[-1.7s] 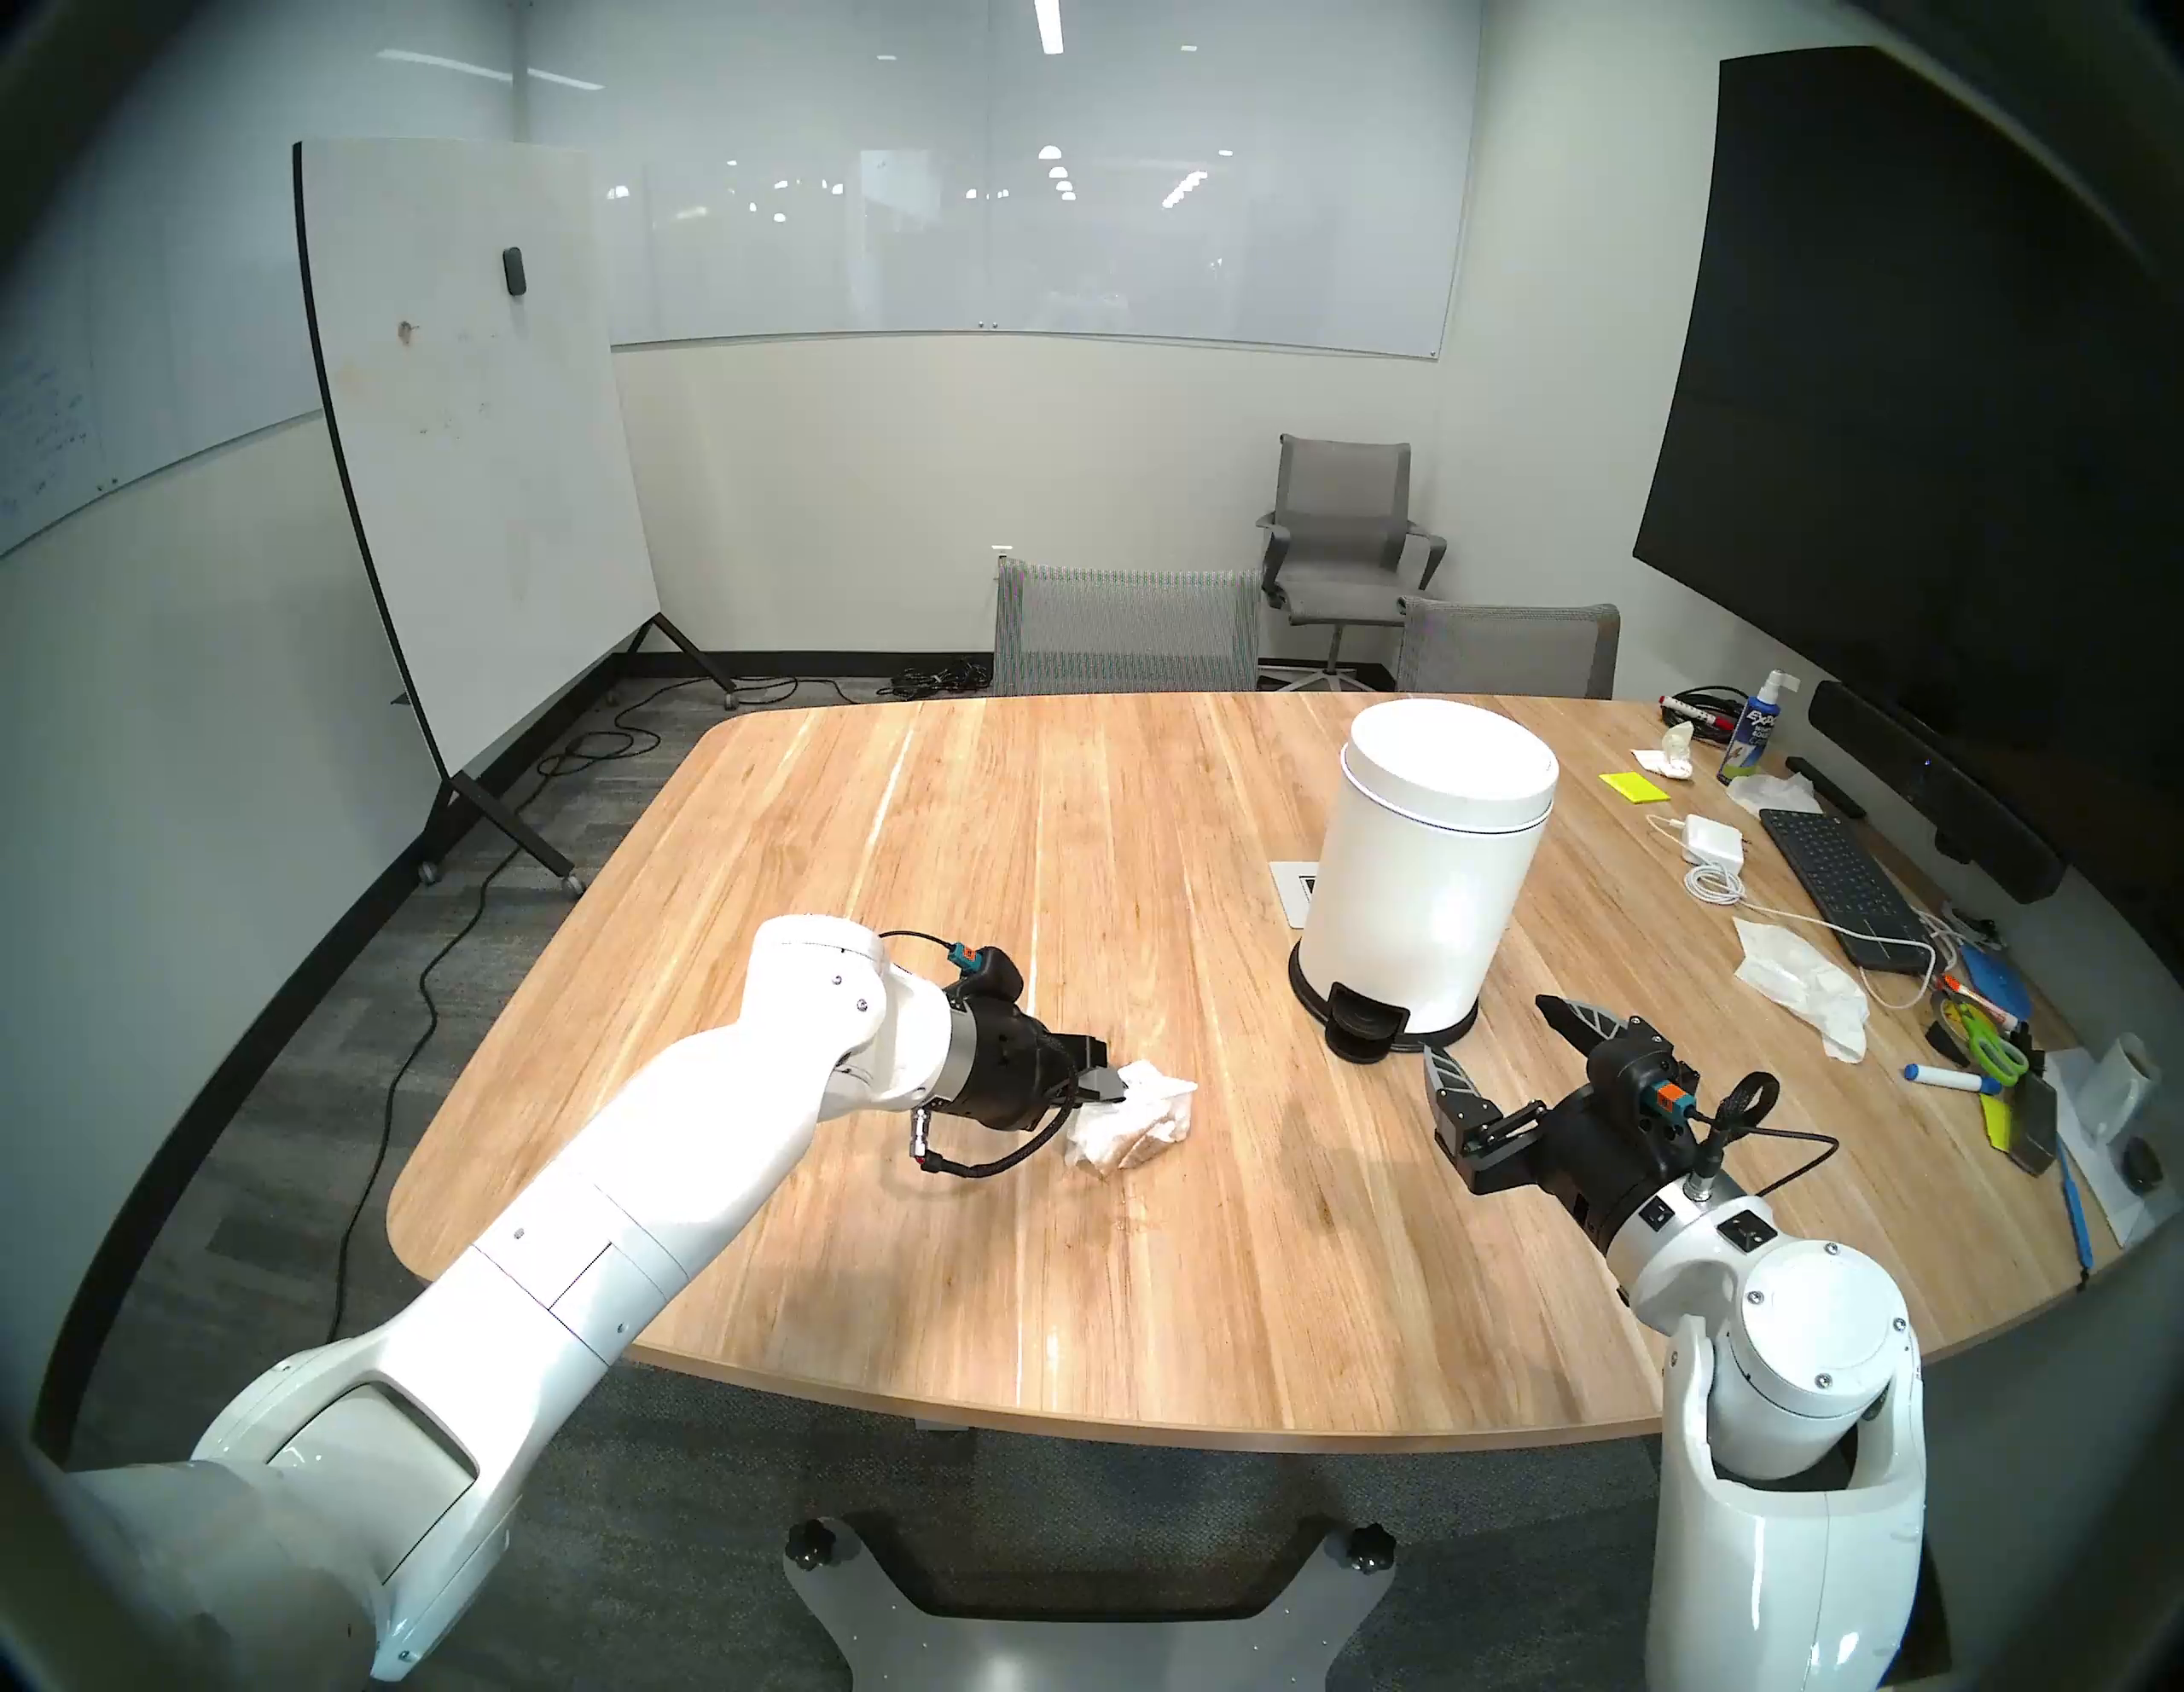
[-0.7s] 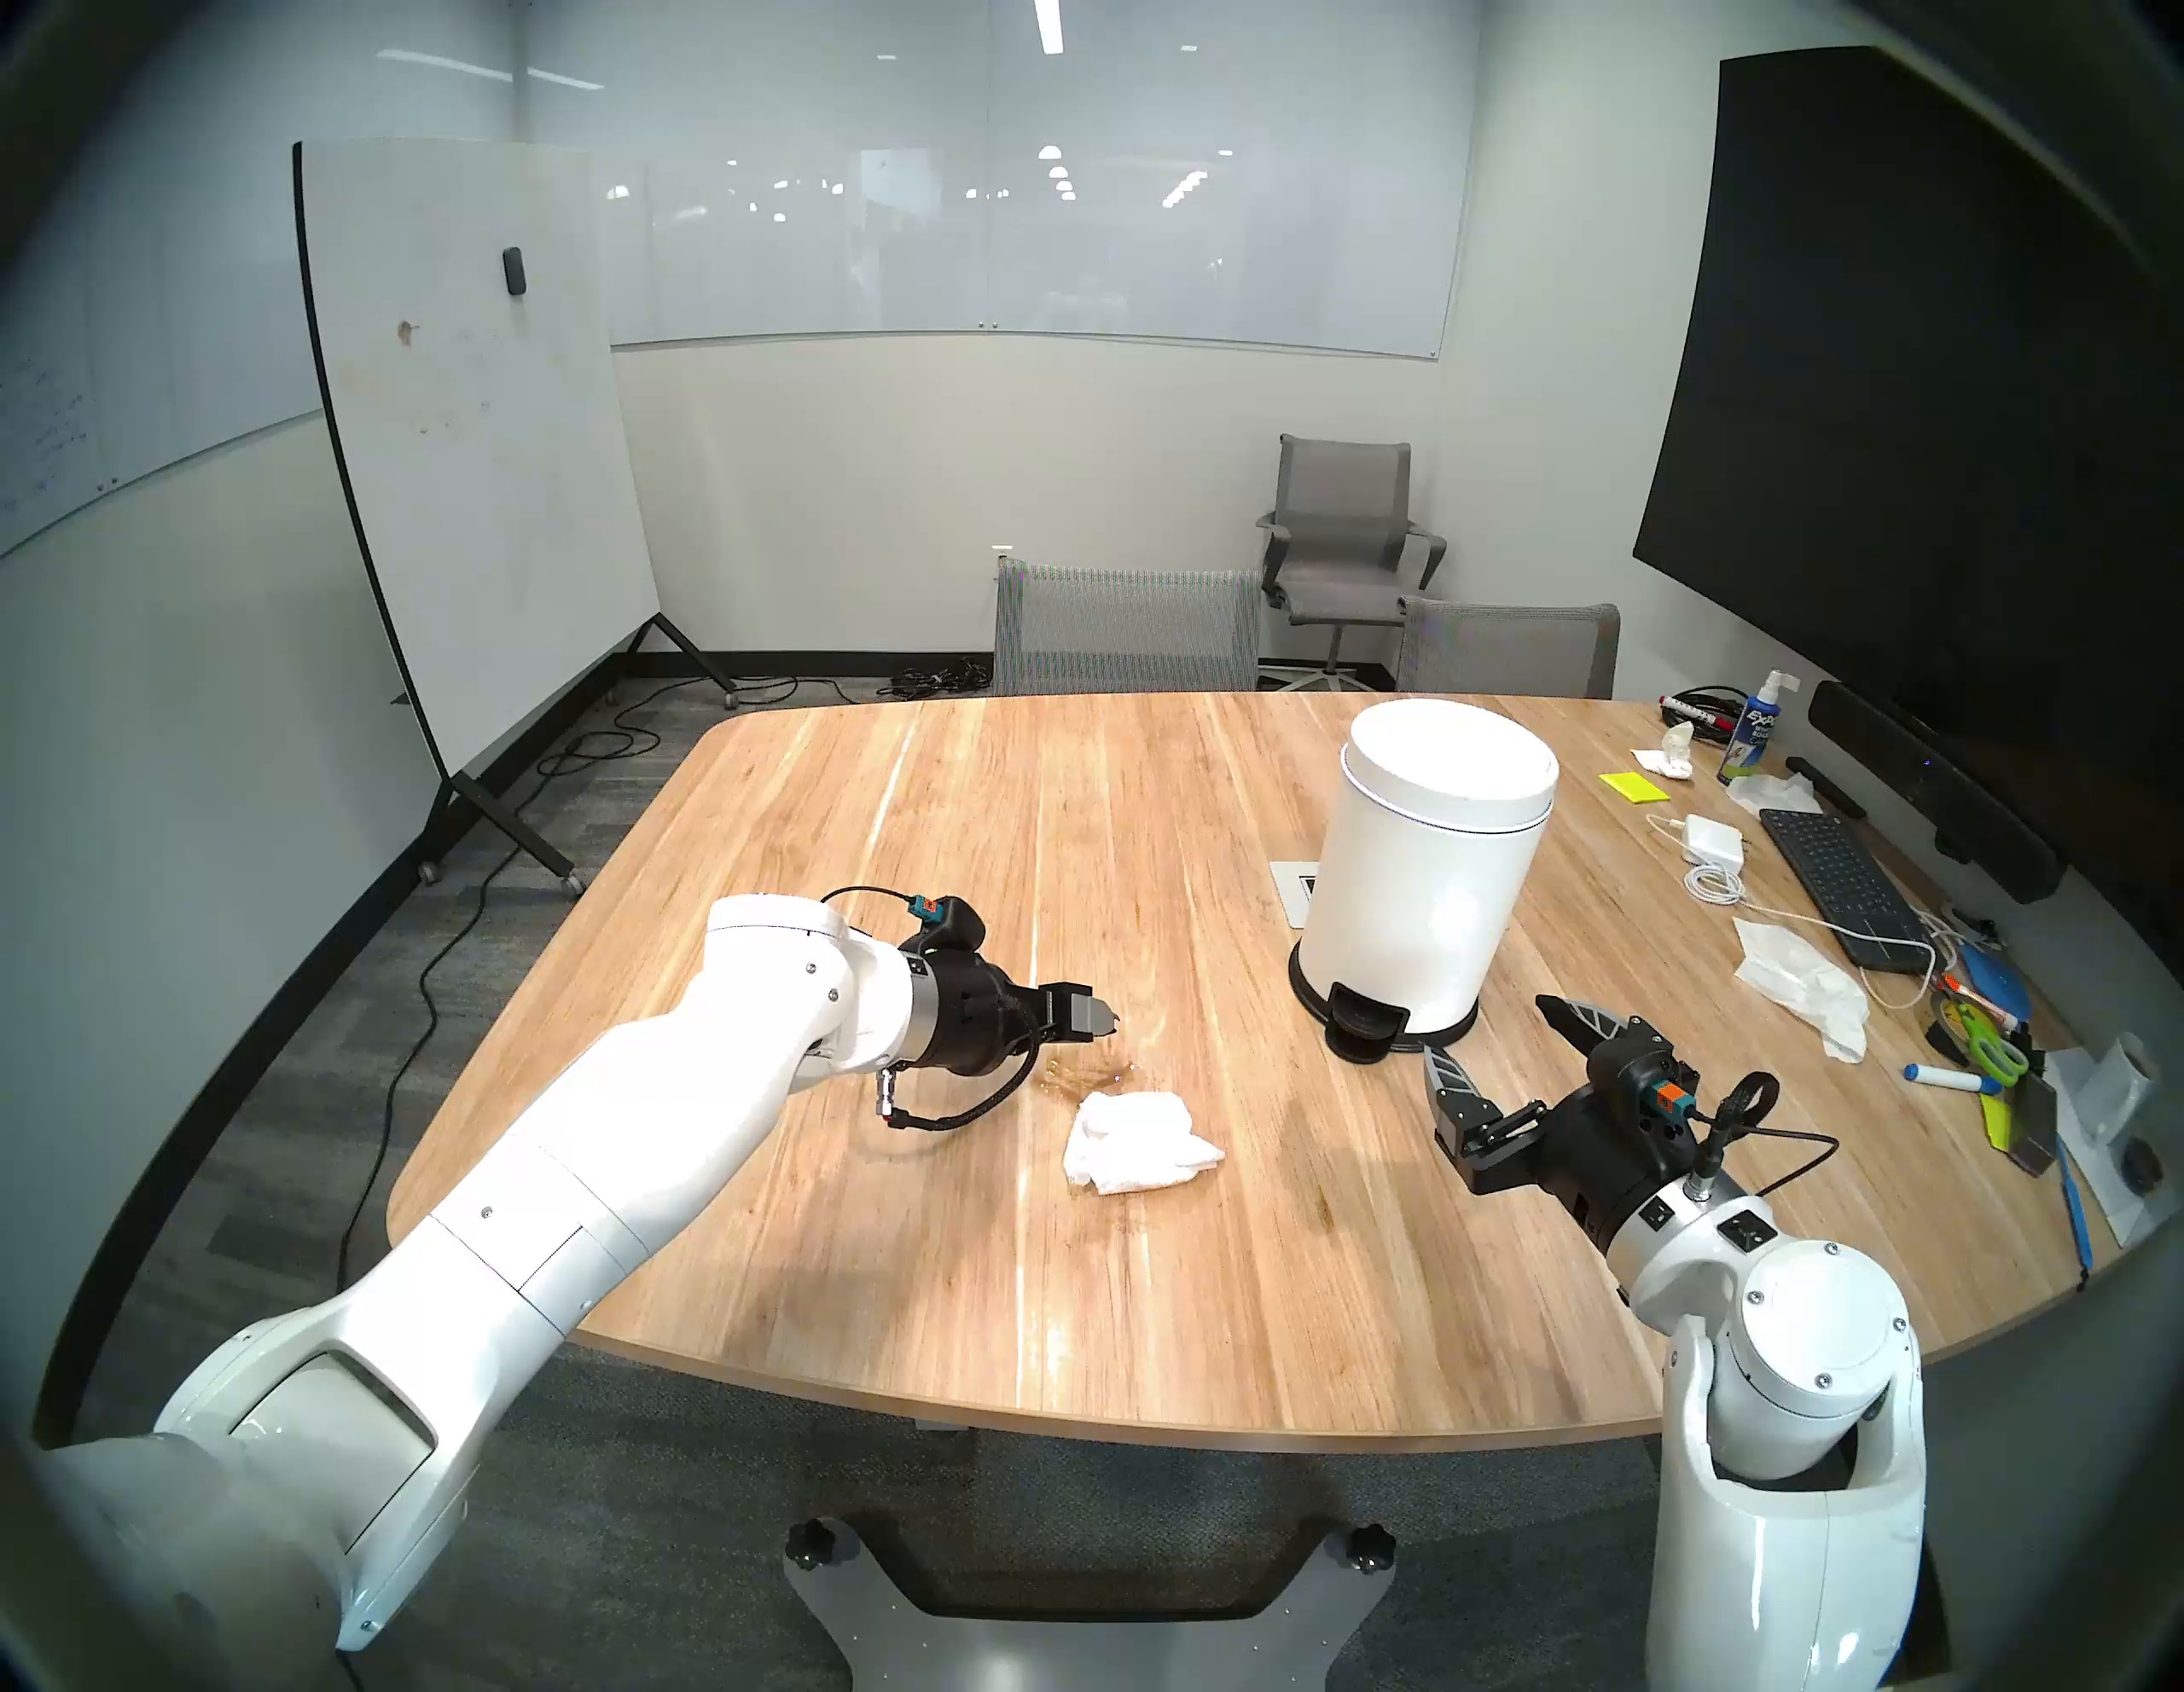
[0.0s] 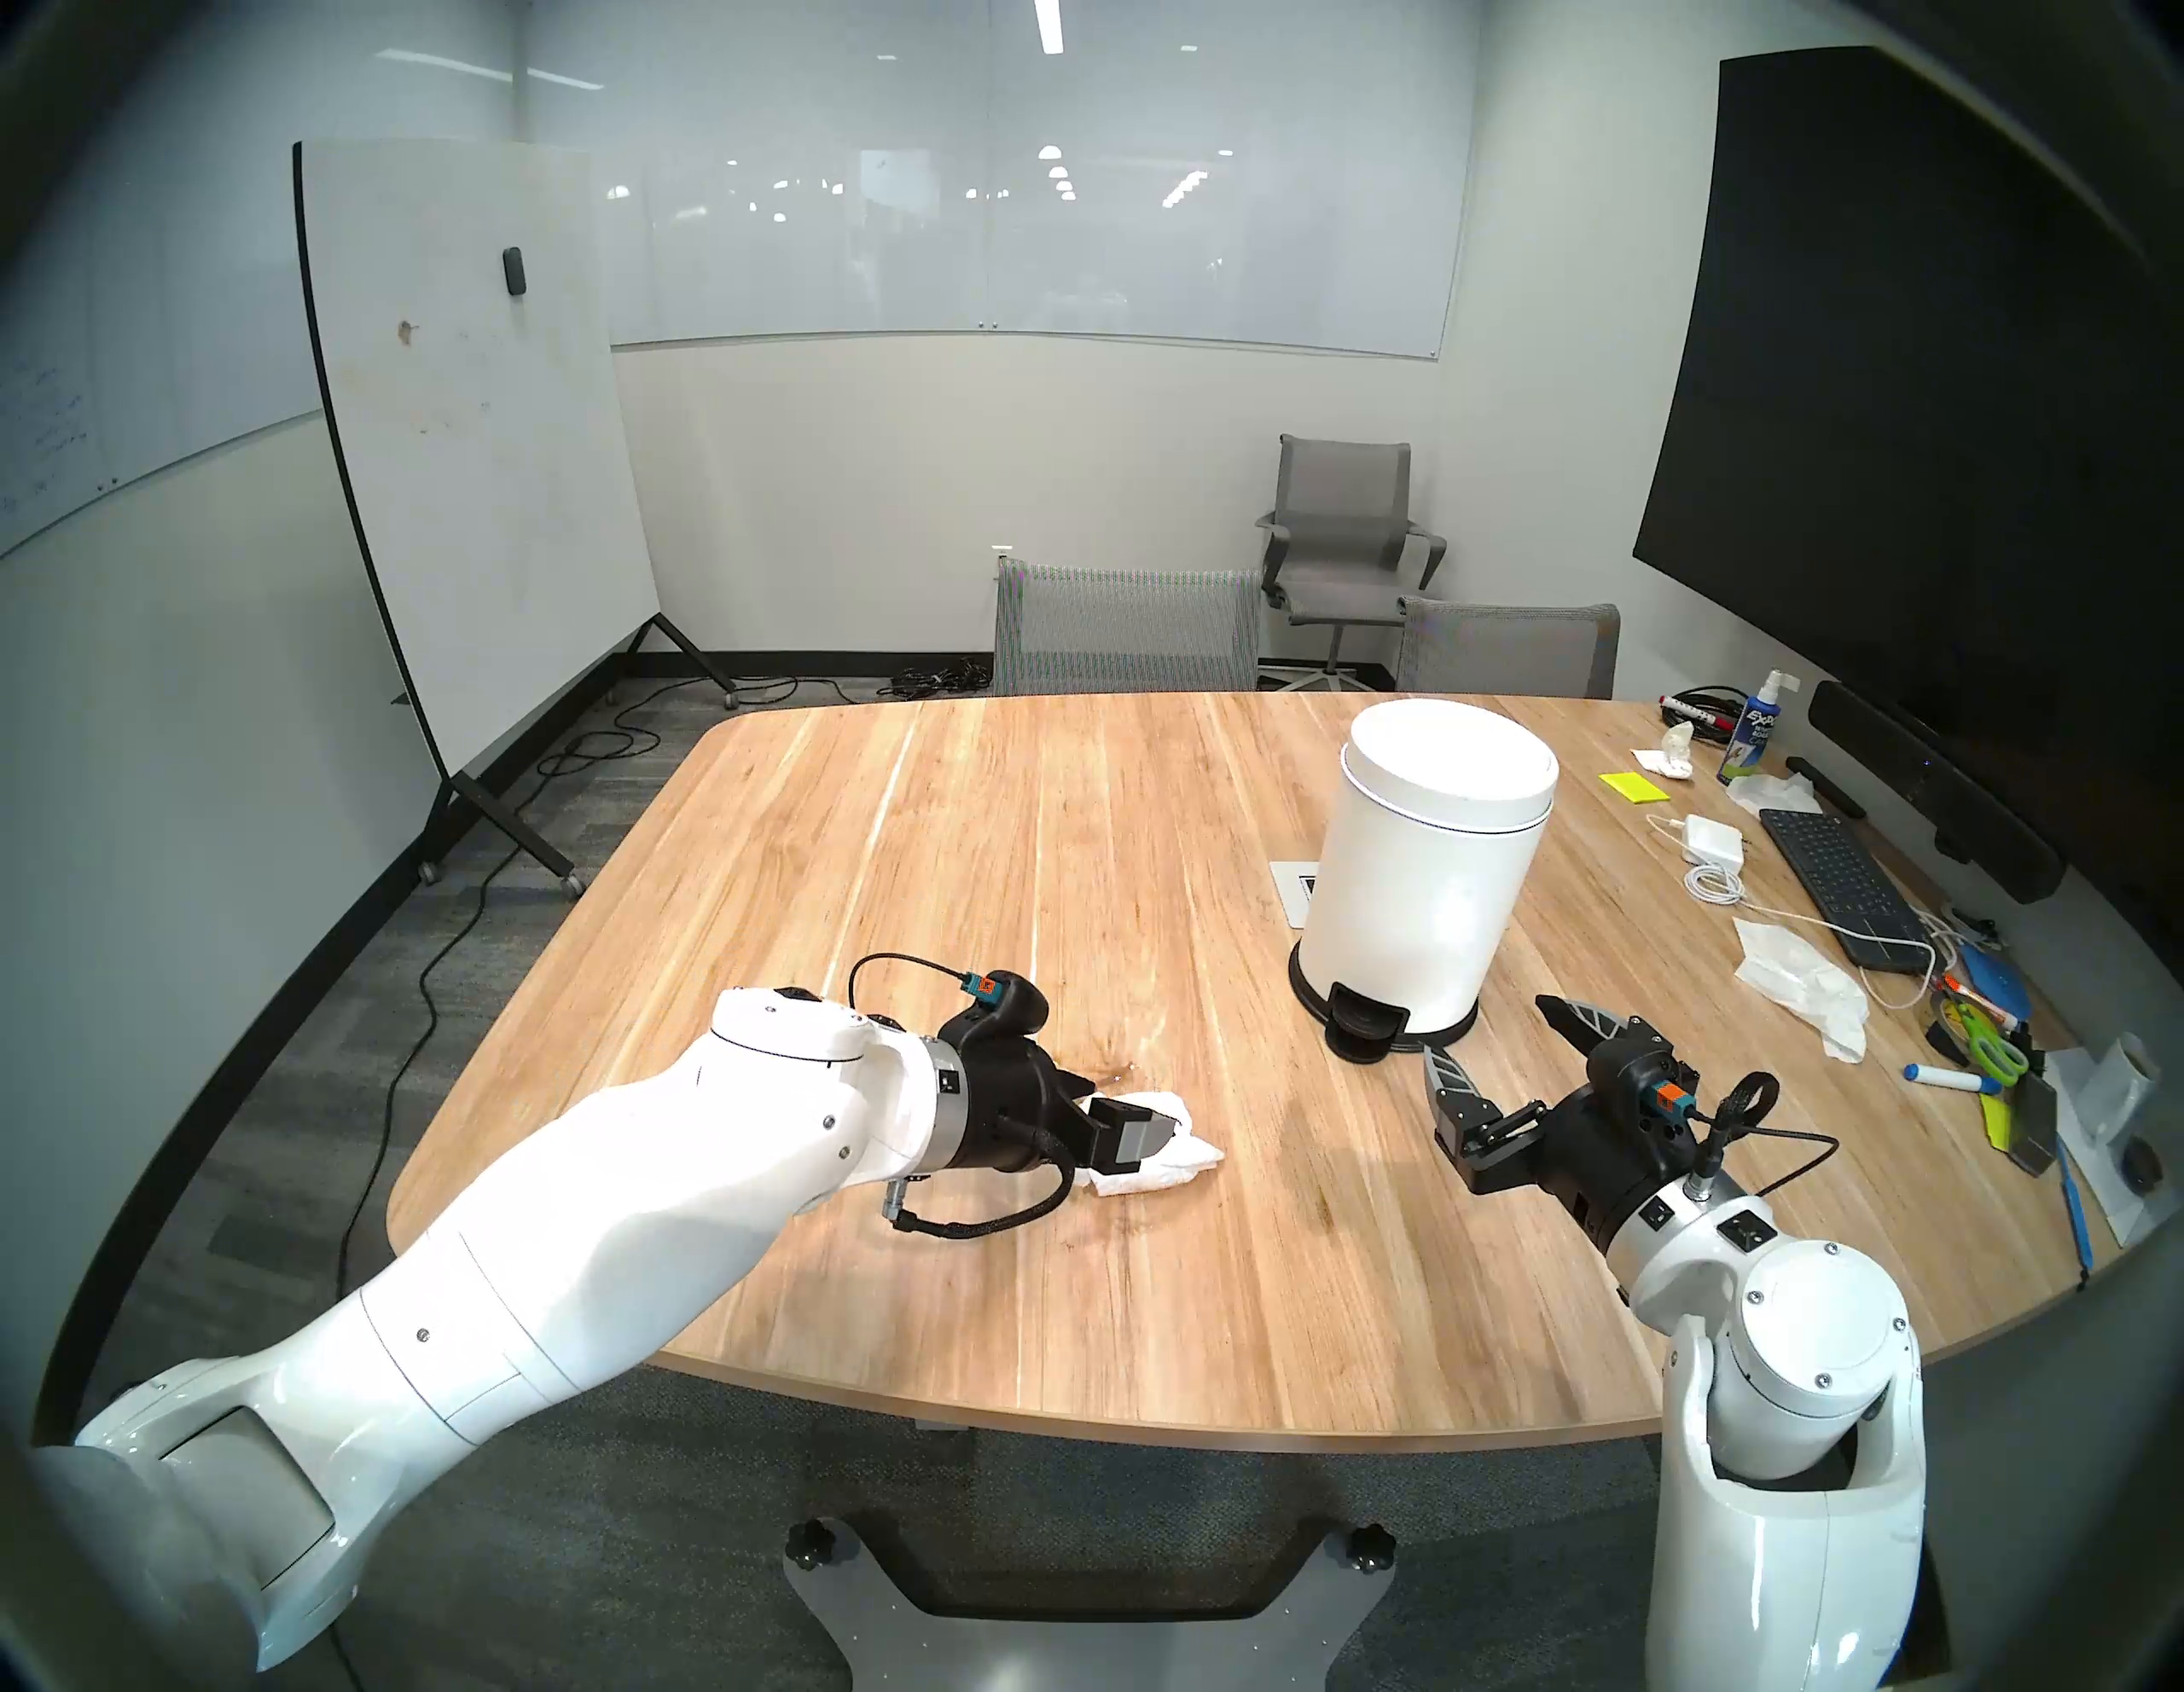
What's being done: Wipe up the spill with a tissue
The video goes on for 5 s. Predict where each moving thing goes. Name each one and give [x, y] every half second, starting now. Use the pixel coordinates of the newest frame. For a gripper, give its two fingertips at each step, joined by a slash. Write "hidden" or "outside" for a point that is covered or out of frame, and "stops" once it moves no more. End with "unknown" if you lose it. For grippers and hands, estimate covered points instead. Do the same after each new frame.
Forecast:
white tissue: [1136, 1143] [1136, 1143] [1136, 1143] [1144, 1143] [1154, 1143] [1160, 1150] [1228, 1153] [1160, 1163] stops
robot's left gripper: [1101, 1086]/[1177, 1120] [1117, 1107]/[1194, 1166] [1135, 1155]/[1211, 1225] [1137, 1156]/[1209, 1229] [1155, 1153]/[1196, 1194] [1187, 1159]/[1190, 1161] [1207, 1118]/[1209, 1120] [1127, 1137]/[1130, 1137] [1088, 1136]/[1090, 1136] [1073, 1081]/[1151, 1085] [1091, 1051]/[1169, 1085]

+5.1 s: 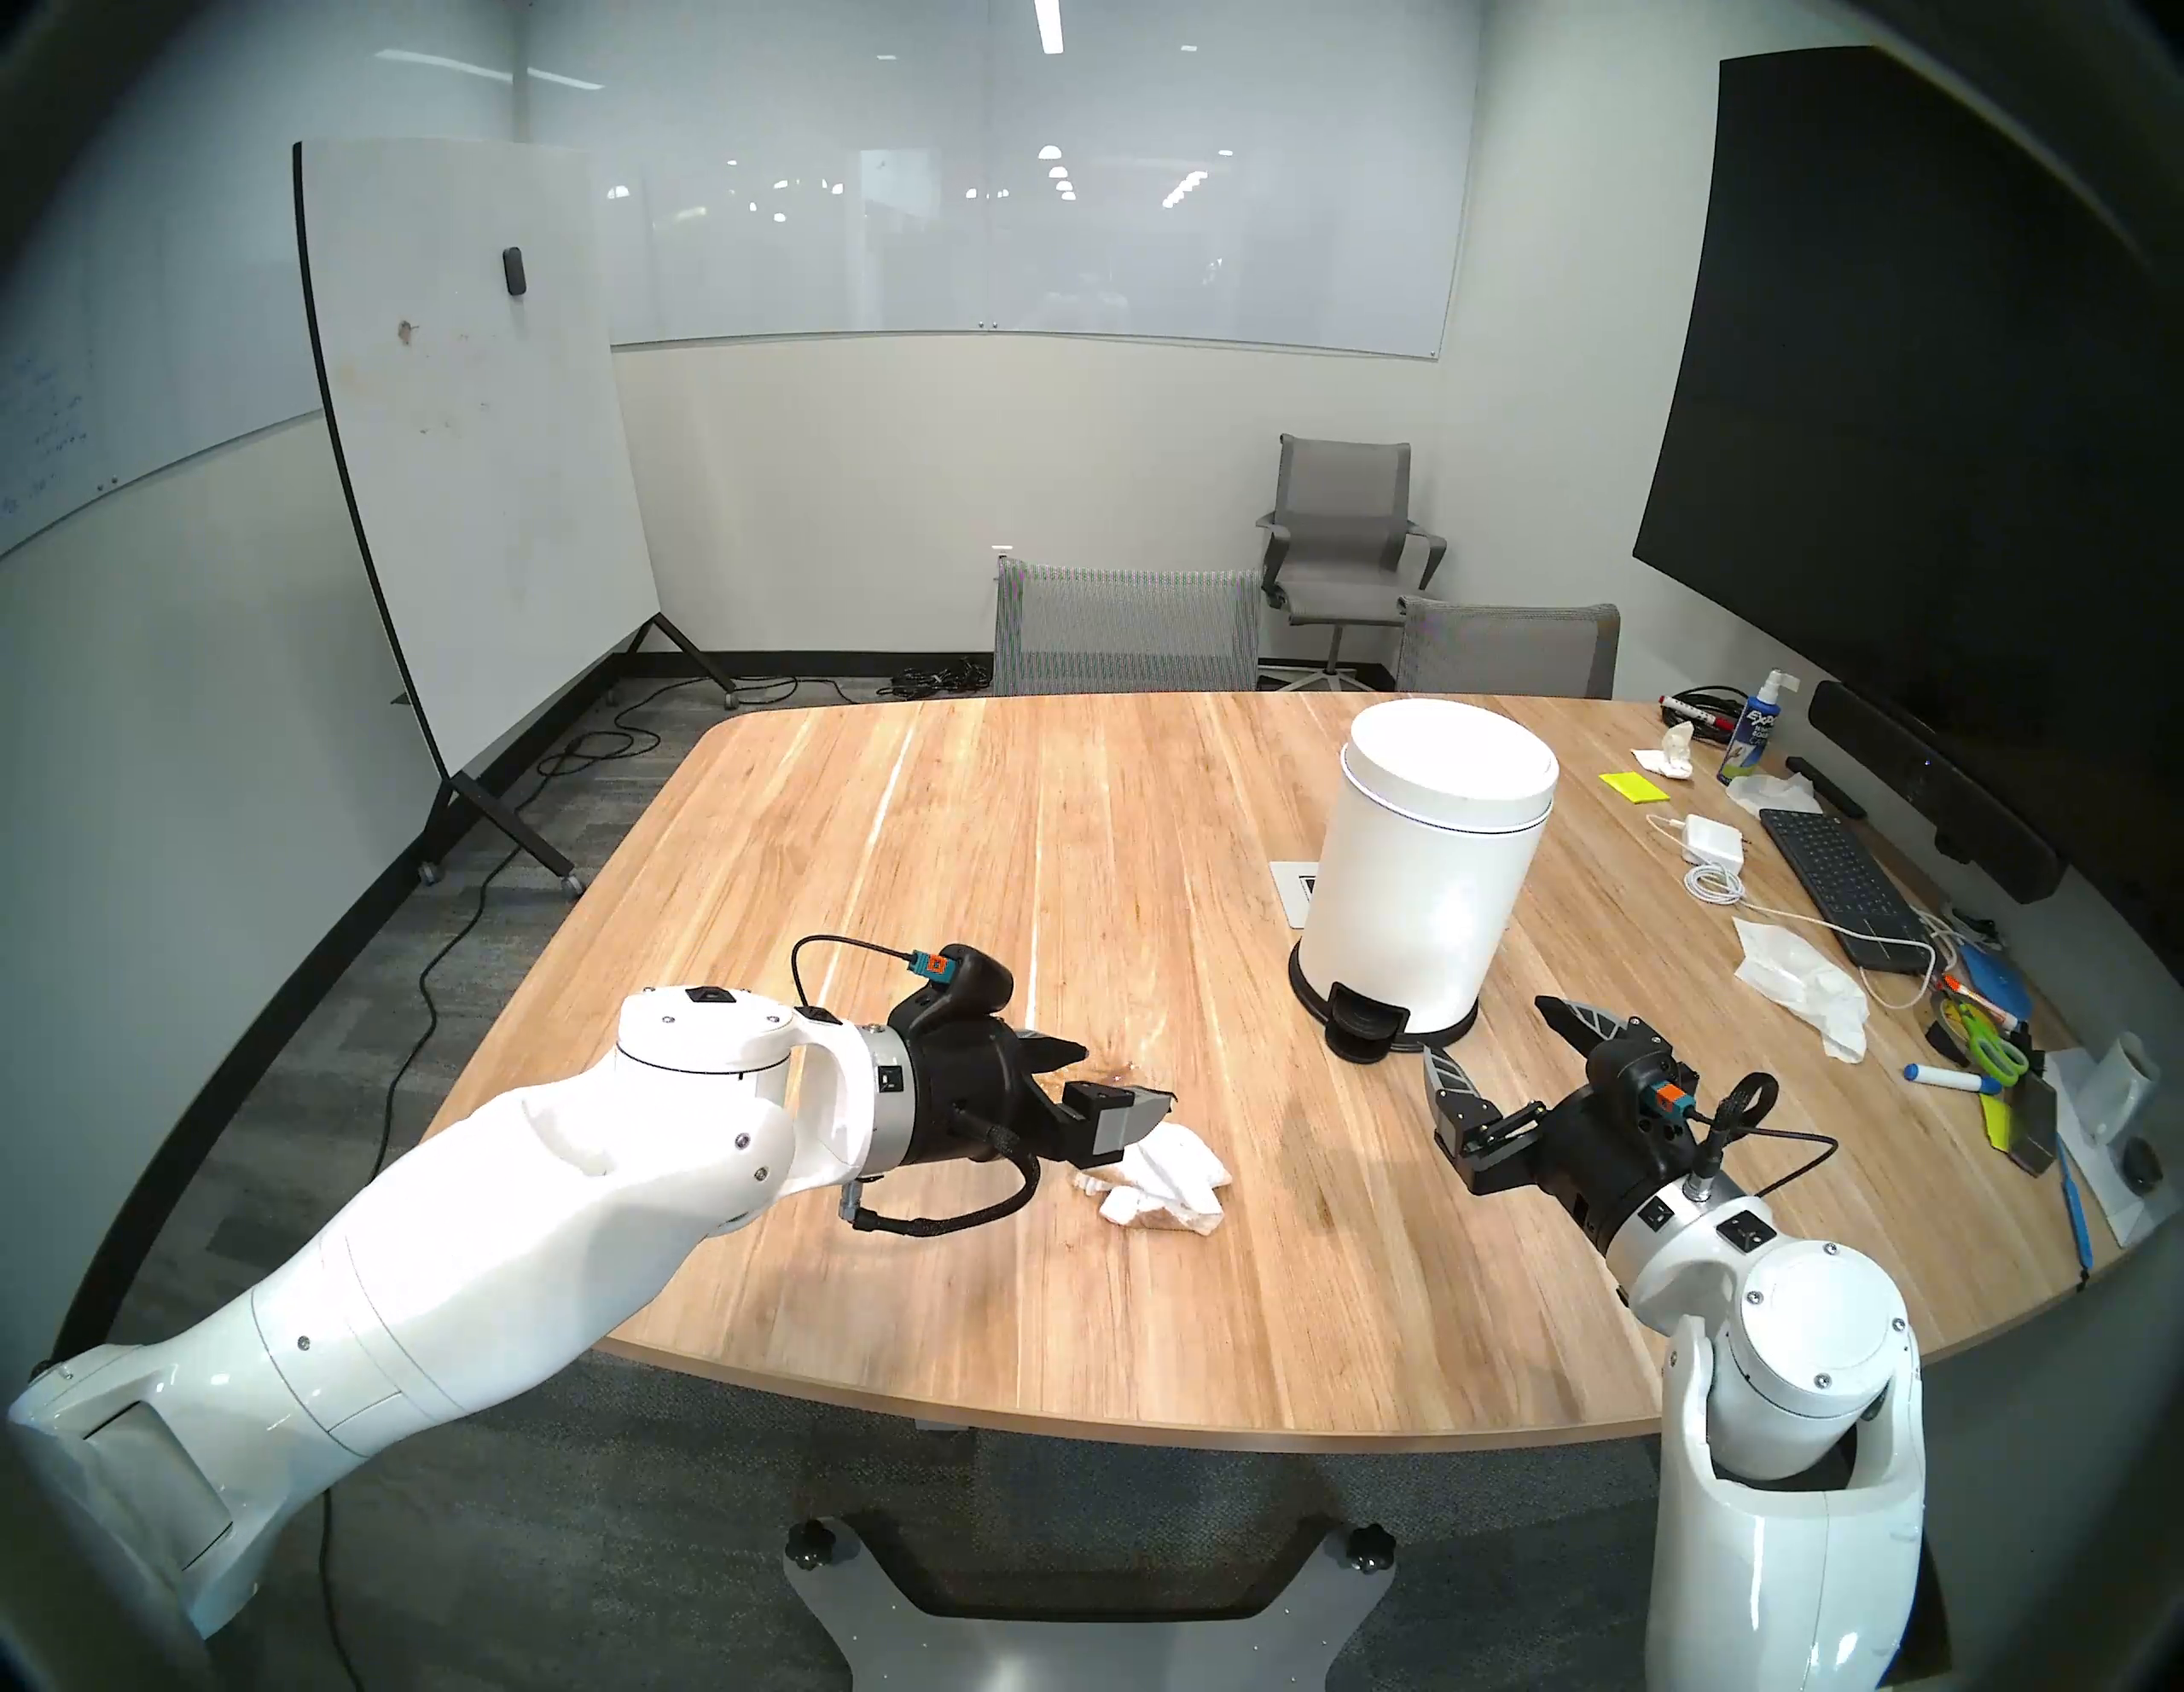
robot's left gripper: [1092, 1051]/[1170, 1094] [1103, 1069]/[1181, 1143] [1127, 1017]/[1202, 1088] [1165, 1012]/[1235, 1088] [1155, 1012]/[1220, 1081] [1162, 1041]/[1218, 1120] [1153, 1050]/[1206, 1129] [1160, 1053]/[1213, 1132] [1154, 1059]/[1206, 1136] [1142, 1084]/[1189, 1165] [1143, 1109]/[1189, 1192]

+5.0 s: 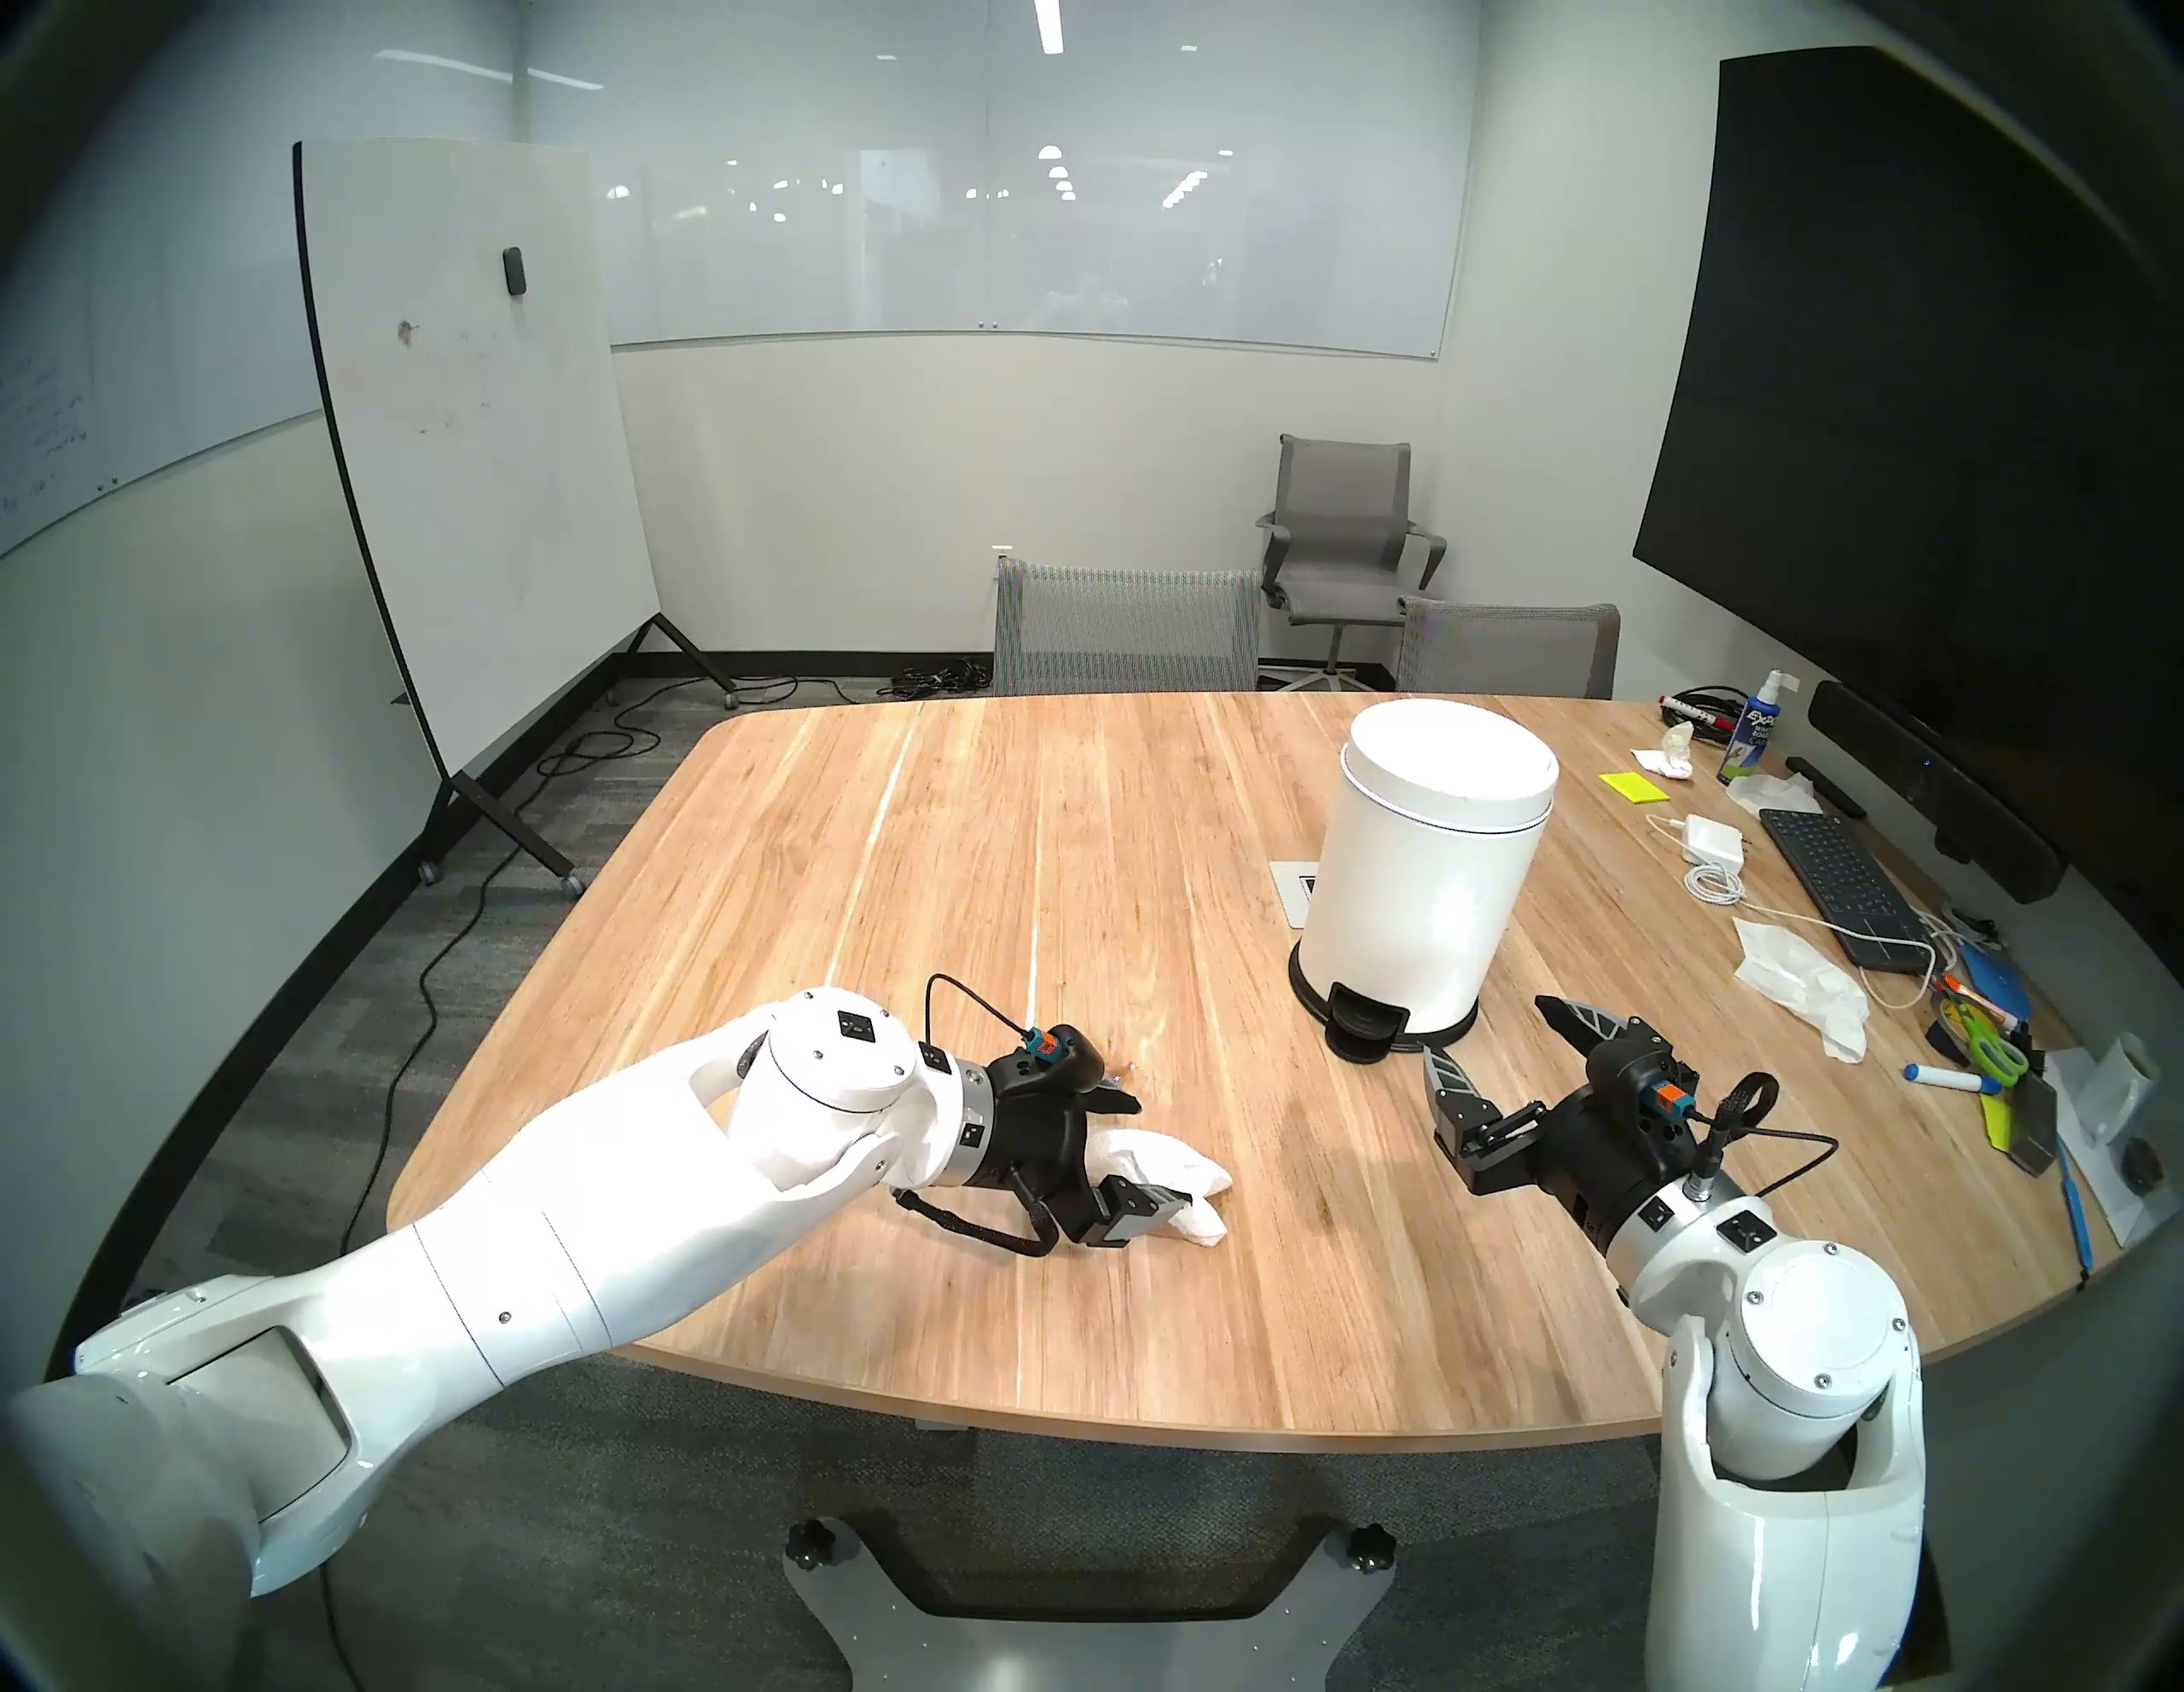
white tissue: [1153, 1184] [1156, 1186] [1143, 1180] [1115, 1131] [1106, 1096] [1126, 1081] [1124, 1056] [1093, 1037] [1040, 1049] [1000, 1073] [1002, 1105]
robot's left gripper: [1143, 1109]/[1189, 1192] [1158, 1161]/[1172, 1188] [1139, 1165]/[1141, 1169] [1103, 1117]/[1106, 1121] [1080, 1076]/[1083, 1079] [1120, 1061]/[1123, 1063] [1114, 1052]/[1117, 1054] [1075, 1024]/[1078, 1025] [1019, 1025]/[1021, 1027] [970, 1084]/[973, 1086] [980, 1126]/[982, 1129]

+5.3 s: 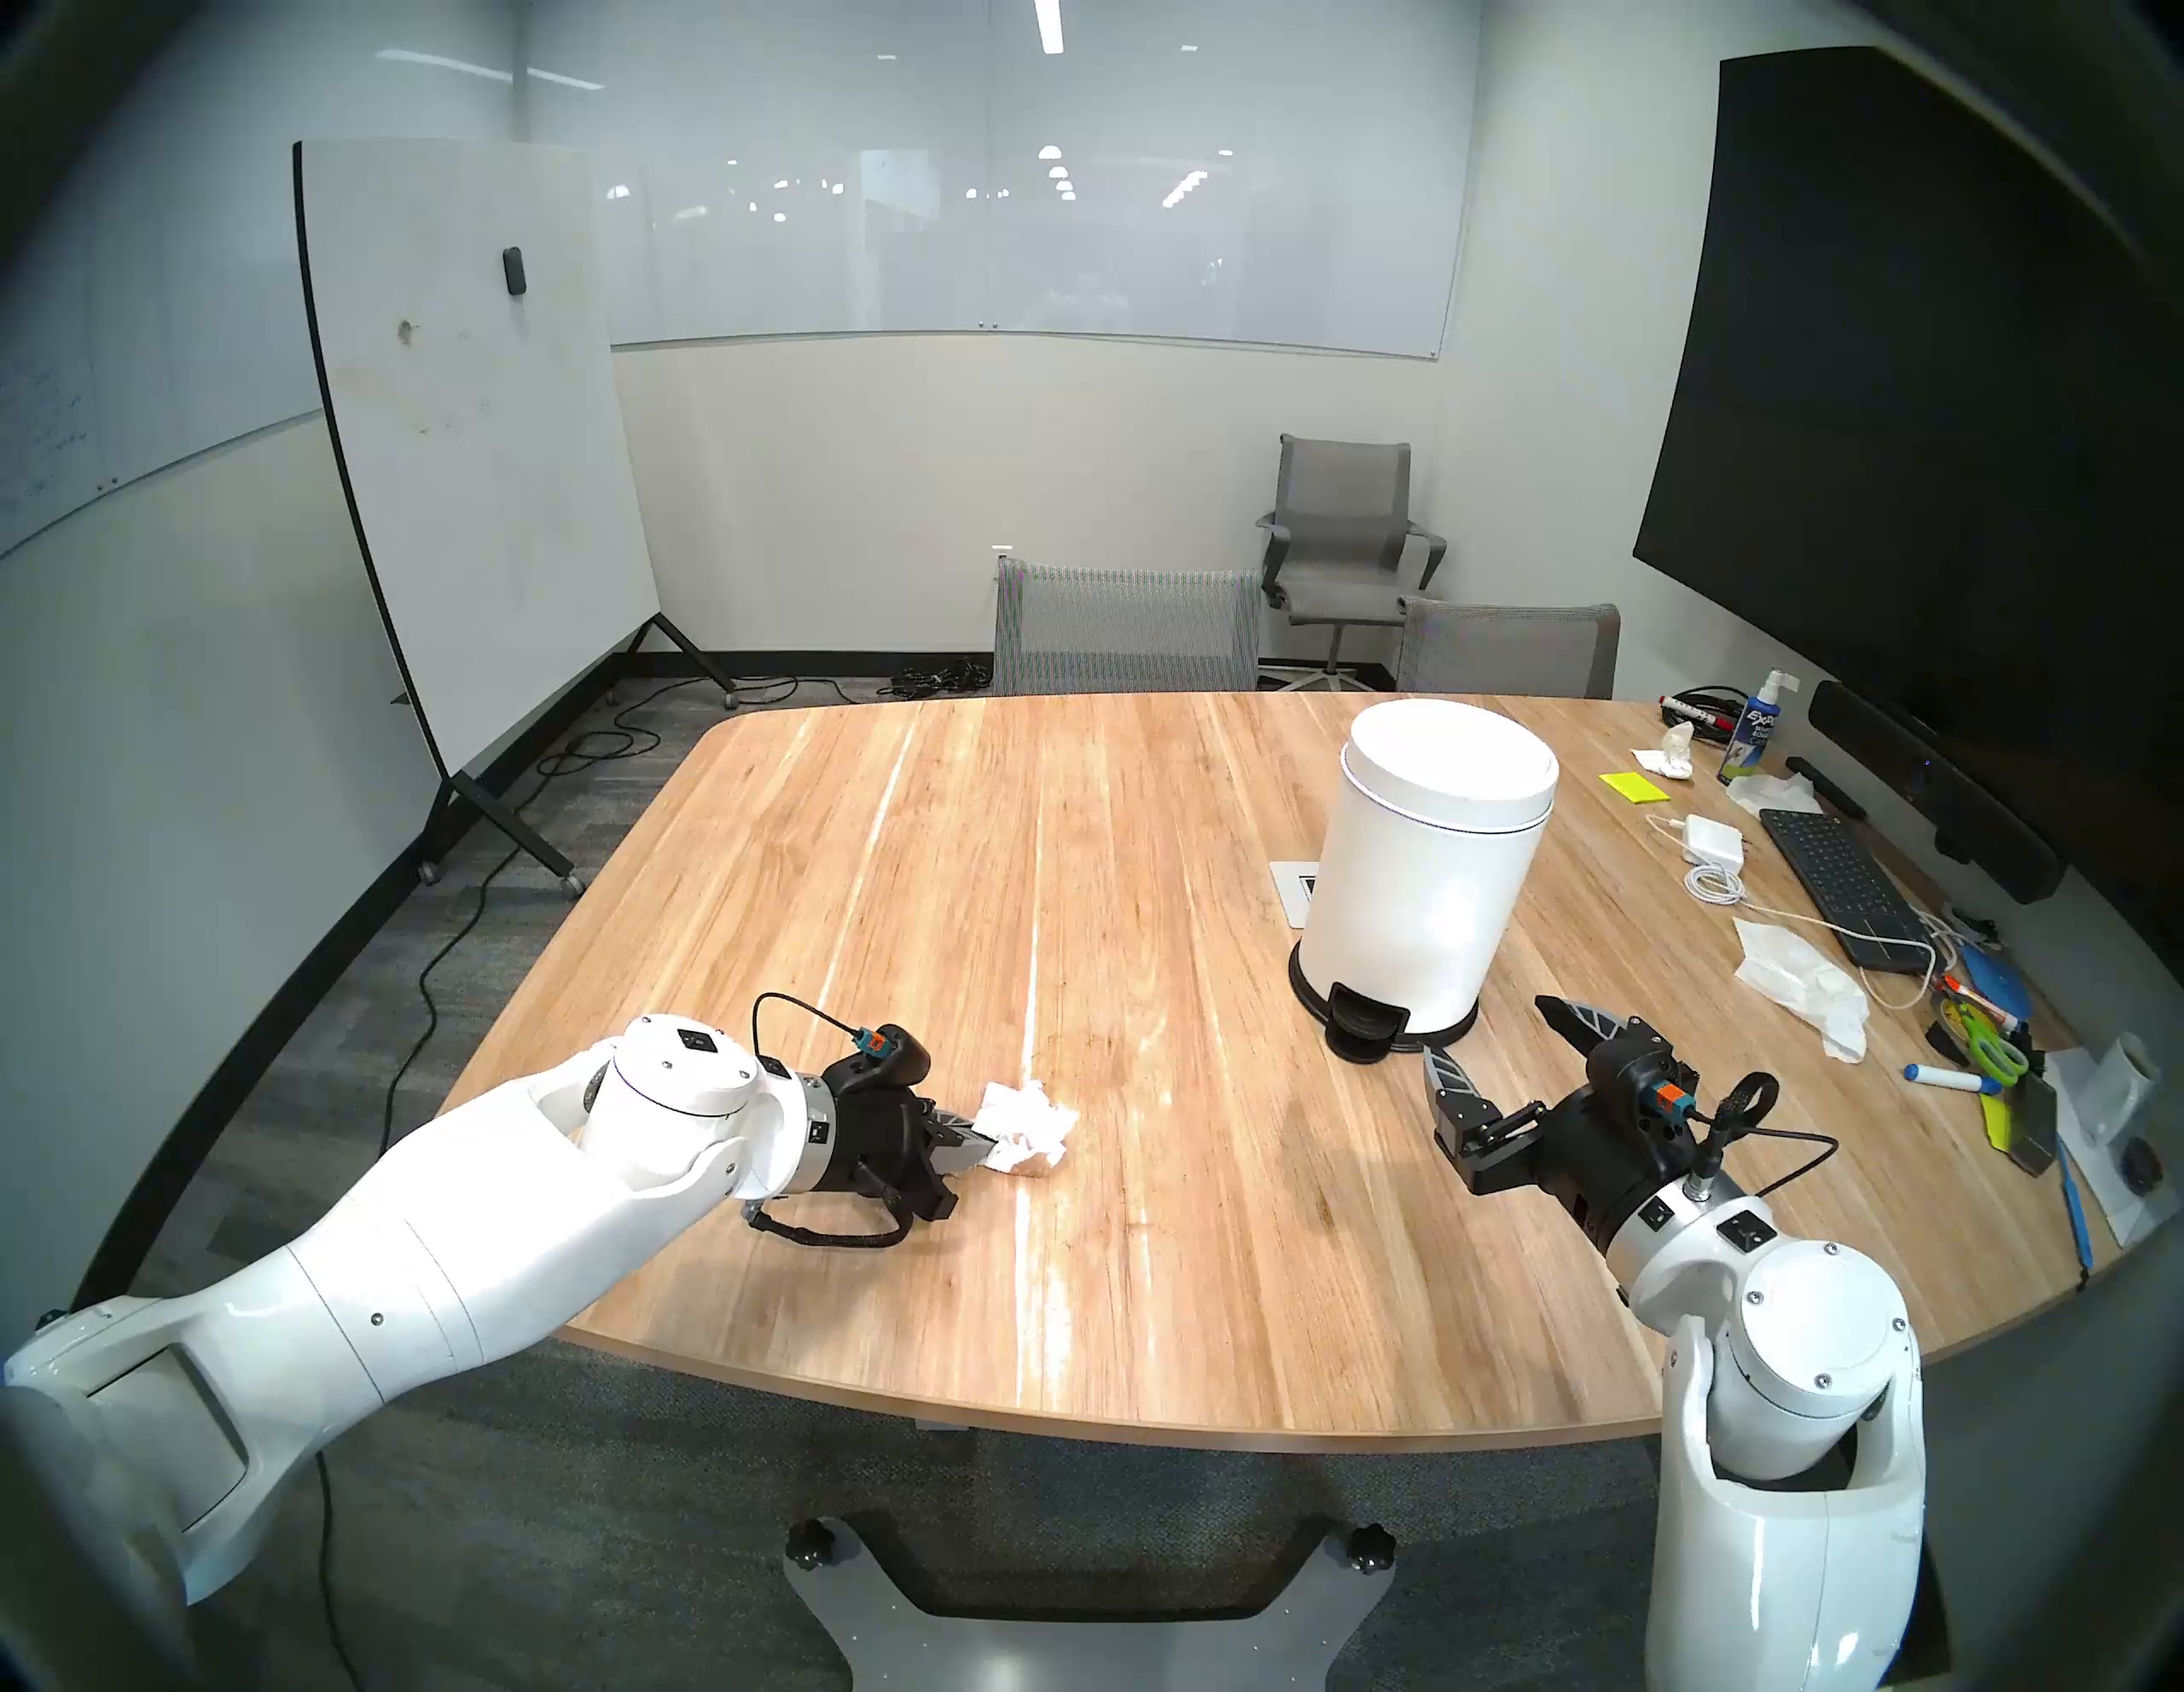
white tissue: [1020, 1126] [1071, 1129] [1123, 1119] [1153, 1085] [1136, 1051] [1074, 1034] [1033, 1068] [993, 1102] [1041, 1107] [1089, 1112] [1057, 1070]
robot's left gripper: [995, 1137]/[998, 1140] [1048, 1140]/[1051, 1142] [1098, 1125]/[1101, 1128] [1133, 1094]/[1136, 1096] [1112, 1051]/[1115, 1053] [1040, 1030]/[1043, 1032] [978, 1061]/[980, 1063] [968, 1110]/[970, 1112] [1008, 1118]/[1010, 1120] [1060, 1101]/[1063, 1103] [1036, 1051]/[1038, 1053]

